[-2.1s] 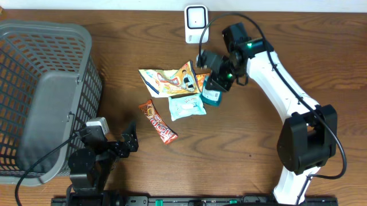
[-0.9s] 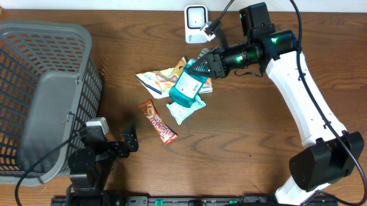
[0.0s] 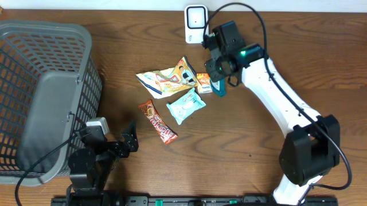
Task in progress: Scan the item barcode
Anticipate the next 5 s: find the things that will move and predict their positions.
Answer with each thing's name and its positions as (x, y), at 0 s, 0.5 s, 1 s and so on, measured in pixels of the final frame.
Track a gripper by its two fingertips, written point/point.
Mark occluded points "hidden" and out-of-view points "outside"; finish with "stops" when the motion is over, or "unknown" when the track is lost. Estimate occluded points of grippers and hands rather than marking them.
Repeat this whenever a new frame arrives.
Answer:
teal mouthwash bottle: (217, 82) (214, 78) (216, 80) (215, 80) (215, 79) (216, 83) (212, 96) (208, 106) hidden hidden (206, 14)
robot's right gripper: (211, 69)/(218, 66) (209, 69)/(216, 66) (202, 76)/(226, 65) (204, 69)/(230, 60) (209, 66)/(219, 63) (212, 67)/(219, 65) (209, 83)/(214, 82) (210, 91)/(213, 89) (207, 65)/(215, 62) (204, 39)/(211, 35) (194, 5)/(199, 2)

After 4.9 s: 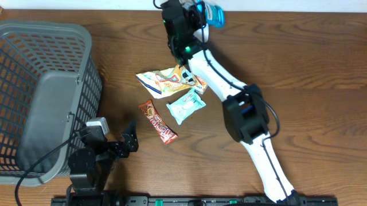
teal mouthwash bottle: (208, 14) (197, 17) hidden hidden hidden hidden hidden (365, 72) stops
robot's right gripper: (196, 7)/(201, 4) (186, 13)/(189, 9) (210, 9)/(213, 3) (322, 19)/(332, 17) outside outside outside outside outside (210, 49)/(226, 51) (205, 69)/(216, 73)

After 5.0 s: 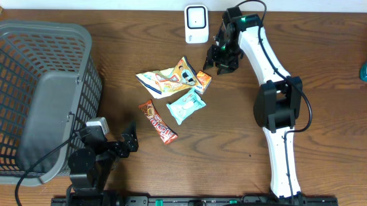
small orange packet: (202, 82) (201, 83) (202, 84) (213, 74) (206, 97) (201, 125) (203, 139) (201, 129) (205, 95) hidden hidden
robot's right gripper: (205, 69)/(216, 73) (200, 81)/(204, 82) (205, 82)/(205, 82) (219, 68)/(219, 68) (196, 87)/(196, 87) (204, 130)/(204, 130) (205, 135)/(205, 135) (203, 124)/(203, 124) (203, 90)/(203, 90) (212, 47)/(212, 47) (212, 7)/(212, 7)

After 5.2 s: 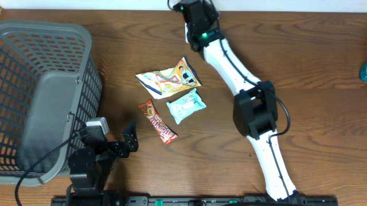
small orange packet: hidden (209, 22) hidden hidden hidden hidden hidden (323, 61) stops
robot's right gripper: (207, 10)/(207, 10) (207, 20)/(207, 20) outside (351, 52)/(351, 52) (359, 80)/outside (347, 53)/outside (363, 66)/outside (260, 44)/(276, 43) (179, 88)/(203, 79) (159, 110)/(183, 97) (169, 107)/(190, 98)

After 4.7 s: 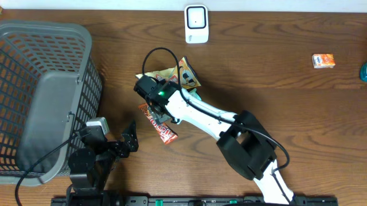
light blue wipes pack: (186, 106) (188, 106) (190, 102) (192, 96) (186, 101) (184, 107) (189, 112) (186, 81) hidden hidden hidden
robot's right gripper: (163, 114)/(184, 103) (173, 109)/(191, 101) (189, 109)/(190, 109) (188, 101)/(188, 101) (187, 102)/(187, 102) (186, 107)/(186, 107) (193, 115)/(193, 115) (186, 83)/(186, 83) (187, 21)/(187, 21) (190, 5)/(190, 5) (193, 10)/(193, 9)

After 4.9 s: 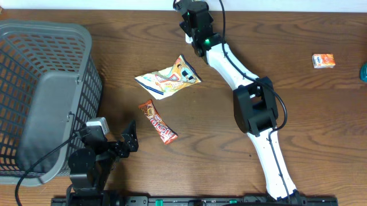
light blue wipes pack: hidden (210, 6) (302, 16) hidden hidden (345, 90) stops
yellow snack bag: (168, 79) (168, 79) (168, 79) (168, 79) (168, 79) (168, 79) (168, 79) (168, 79) (170, 80) (181, 84) (193, 89)
robot's right gripper: (192, 10)/(192, 9) (209, 13)/(210, 13) (294, 21)/(294, 21) (352, 78)/(353, 79) (334, 73)/(363, 82) (294, 26)/(318, 46) (194, 55)/(221, 50) (174, 71)/(199, 80) (154, 75)/(176, 90) (171, 90)/(171, 90) (203, 92)/(203, 92)

